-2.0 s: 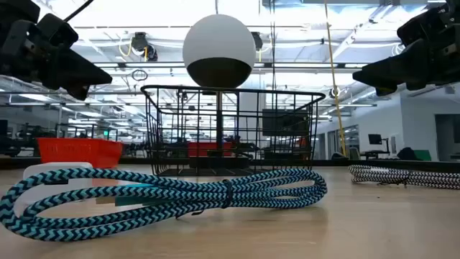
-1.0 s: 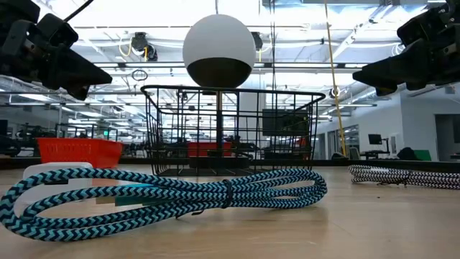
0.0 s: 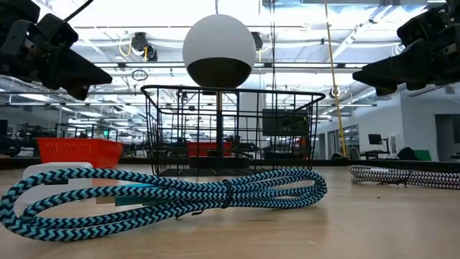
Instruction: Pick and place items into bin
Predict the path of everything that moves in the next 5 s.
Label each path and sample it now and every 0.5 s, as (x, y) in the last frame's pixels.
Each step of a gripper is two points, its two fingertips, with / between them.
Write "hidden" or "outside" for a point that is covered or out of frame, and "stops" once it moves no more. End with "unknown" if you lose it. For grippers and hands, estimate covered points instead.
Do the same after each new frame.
black and white braided cable: (407, 176) (407, 176) (407, 176) (407, 176) (407, 176) (407, 176) (407, 176) (407, 176) (404, 176) (397, 176) (384, 151)
robot's left gripper: (111, 80)/(109, 78) (111, 80)/(109, 78) (111, 80)/(109, 78) (116, 73)/(115, 71) (118, 54)/(116, 51) (118, 53)/(116, 50) (118, 69)/(117, 65) (118, 70)/(116, 66) (118, 70)/(116, 66) (118, 70)/(116, 66) (116, 64)/(114, 58)
robot's right gripper: (359, 78)/(351, 82) (359, 78)/(351, 82) (358, 75)/(350, 80) (357, 23)/(349, 37) (354, 7)/(344, 22) (293, 44)/(290, 53) (391, 112)/(385, 116) outside/(451, 164) outside (447, 188)/(446, 187) (398, 165)/(397, 166)

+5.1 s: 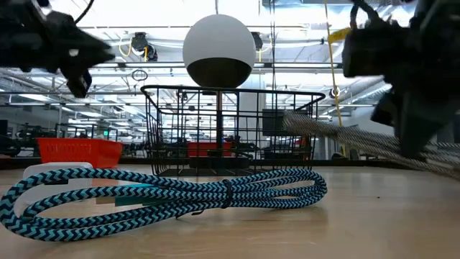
black and white braided cable: (381, 145) (284, 40) (245, 13) (209, 13) (173, 21) (145, 28) (146, 31) (146, 35) (140, 37) (118, 43) (95, 49)
robot's left gripper: (114, 54)/(109, 45) (115, 29)/(97, 1) (117, 8)/outside (120, 1)/outside (120, 1)/outside (132, 9)/outside (156, 21)/outside (155, 16)/(152, 8) (149, 10)/(147, 6) (134, 32)/(134, 29) (110, 50)/(111, 47)
robot's right gripper: (387, 157)/(386, 158) (272, 54)/(272, 57) (226, 1)/(226, 3) outside (143, 26)/(143, 28) (139, 29)/(140, 31) (140, 32)/(141, 34) (141, 34)/(141, 36) (131, 21)/(136, 33) (138, 7)/(144, 30) outside/(143, 15)

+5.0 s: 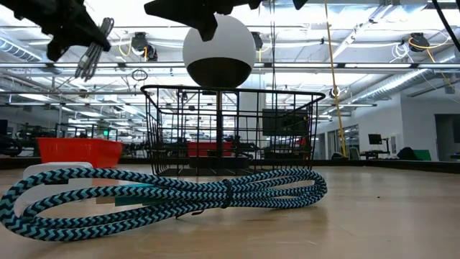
black and white braided cable: (95, 49) (85, 83) (93, 119) (101, 145) stops
red plastic basket: (80, 154) (80, 154) (80, 154) (89, 148) (86, 151) (83, 153) stops
robot's left gripper: (110, 50)/(111, 47) (99, 85)/(101, 83) (104, 115)/(108, 115) (104, 129)/(109, 130) (108, 122)/(114, 122) (130, 96)/(134, 94) (143, 56)/(144, 50) (142, 19)/(141, 10) (153, 20)/(152, 11) (154, 17)/(153, 8) (147, 1)/outside
robot's right gripper: outside/(143, 15) outside/(141, 8) outside/(140, 5) outside/(139, 2) outside/(138, 1) outside/(151, 25) (233, 51)/(220, 68) (281, 76)/(258, 95) (308, 142)/(278, 149) (294, 178)/(267, 177) (292, 200)/(268, 196)

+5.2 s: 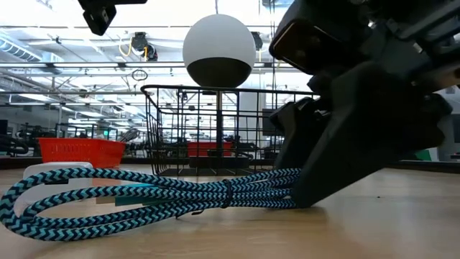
blue and black braided cable: (164, 200) (169, 155) (176, 108) (192, 51) (205, 4) (206, 2) (204, 3) (201, 5) (198, 4) (164, 21) (130, 38)
robot's left gripper: outside outside outside outside outside (157, 5)/outside (166, 13)/outside (169, 7)/outside (167, 4)/outside (146, 7)/(146, 2) (110, 30)/(110, 27)
robot's right gripper: (282, 208)/(264, 203) (257, 194)/(255, 194) (226, 114)/(226, 114) (231, 70)/(231, 70) (221, 19)/(221, 20) (211, 15)/(211, 16) (210, 14)/(210, 14) (209, 16)/(209, 16) (207, 7)/(209, 13) outside/(214, 13) outside/(218, 15)

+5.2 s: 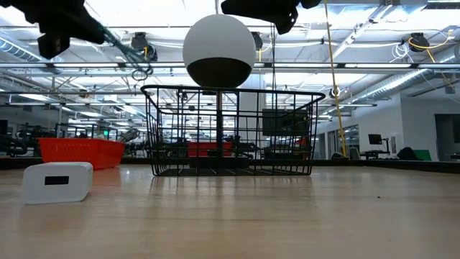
blue and black braided cable: (116, 45) (99, 70) (76, 73) (77, 104) (87, 125) (83, 135) hidden hidden hidden hidden hidden
robot's left gripper: (103, 40)/(104, 37) (88, 65)/(89, 62) (66, 66)/(68, 65) (70, 88)/(73, 88) (79, 105)/(82, 105) (80, 114)/(84, 115) (77, 114)/(88, 116) (93, 102)/(99, 96) (124, 28)/outside (129, 16)/outside (128, 37)/outside
robot's right gripper: outside/(218, 15) outside/(218, 15) outside/(218, 15) outside/(218, 14) outside/(218, 14) outside/(218, 16) outside/(222, 17) (233, 8)/(228, 26) (240, 23)/(234, 40) (243, 29)/(236, 45) (242, 26)/(235, 42)

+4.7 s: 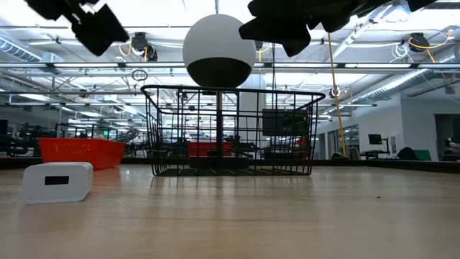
robot's left gripper: (127, 37)/(96, 3) (126, 30)/outside (124, 13)/outside (133, 11)/outside (134, 12)/outside (139, 14)/outside stops
robot's right gripper: (240, 23)/(235, 41) (250, 24)/(239, 41) (429, 47)/(360, 74) outside/(418, 130) (419, 105)/(345, 114) outside/(313, 48) outside/(339, 71) outside/(383, 122) outside/(415, 163) outside/(414, 171) outside/(443, 199)

